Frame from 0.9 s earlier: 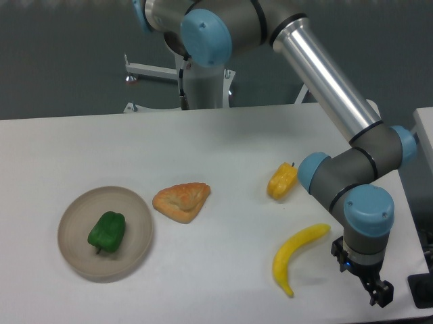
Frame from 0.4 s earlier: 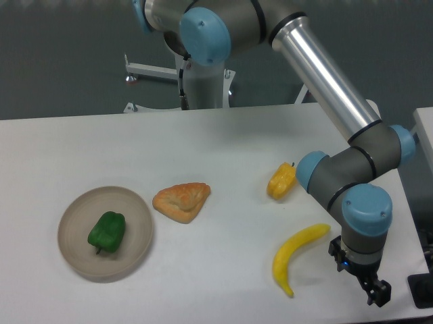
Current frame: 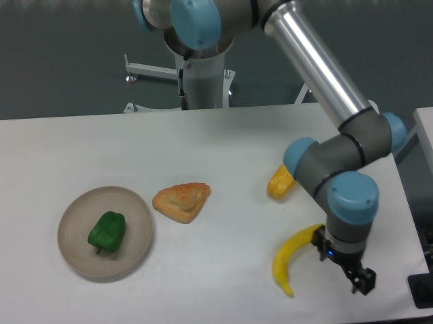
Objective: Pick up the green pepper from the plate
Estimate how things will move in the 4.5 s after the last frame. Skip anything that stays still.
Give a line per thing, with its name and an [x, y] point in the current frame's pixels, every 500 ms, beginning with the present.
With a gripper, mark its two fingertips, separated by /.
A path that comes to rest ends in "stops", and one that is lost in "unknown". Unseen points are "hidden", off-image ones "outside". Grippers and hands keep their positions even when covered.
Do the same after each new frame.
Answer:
green pepper: [107, 232] [107, 232] [107, 232] [107, 232] [107, 232] [106, 232] [103, 233] [112, 233] [162, 226] [206, 220]
gripper: [359, 291]/[329, 261] [295, 259]/[260, 236] [216, 228]/[178, 215] [155, 221]/[117, 211] [130, 223]/[94, 212] [124, 231]/[89, 219] [117, 233]/[94, 225] [111, 233]/[98, 228] [168, 224]/[155, 217] [248, 218]/[235, 210]

